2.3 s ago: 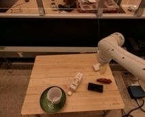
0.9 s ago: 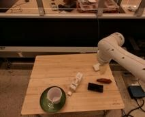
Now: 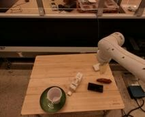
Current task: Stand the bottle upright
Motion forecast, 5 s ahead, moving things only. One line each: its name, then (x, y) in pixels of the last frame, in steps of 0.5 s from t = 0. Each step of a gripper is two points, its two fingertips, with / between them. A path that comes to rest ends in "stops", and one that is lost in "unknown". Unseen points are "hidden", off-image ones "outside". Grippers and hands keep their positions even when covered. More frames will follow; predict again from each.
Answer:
robot's right gripper: (96, 58)/(102, 73) (89, 58)/(97, 72) (89, 58)/(97, 72) (89, 58)/(97, 72) (89, 58)/(97, 72) (89, 58)/(97, 72) (89, 58)/(97, 72) (89, 56)/(95, 71) (87, 55)/(86, 70) (87, 55)/(85, 69) (85, 55)/(77, 66)

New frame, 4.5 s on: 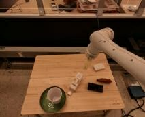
robot's right gripper: (87, 55)/(85, 69) (85, 55)/(77, 66) (82, 58)/(71, 65) (82, 59)/(70, 66) (79, 64)/(64, 68) (79, 65)/(63, 68) (84, 72)/(67, 70) (84, 81)/(68, 74) (86, 81)/(70, 74) (83, 81)/(71, 70) (82, 82)/(70, 71)

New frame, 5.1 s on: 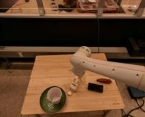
robot's right gripper: (82, 82)/(70, 71) (82, 82)/(70, 71) (80, 82)/(68, 72) (80, 84)/(68, 74) (83, 85)/(70, 76) (83, 83)/(70, 75) (80, 86)/(67, 79) (80, 89)/(66, 81) (78, 90)/(65, 81) (78, 90)/(65, 81) (80, 90)/(67, 81)

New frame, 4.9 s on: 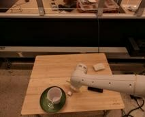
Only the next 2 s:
robot's right gripper: (79, 90)/(67, 81) (81, 89)/(69, 80) stops

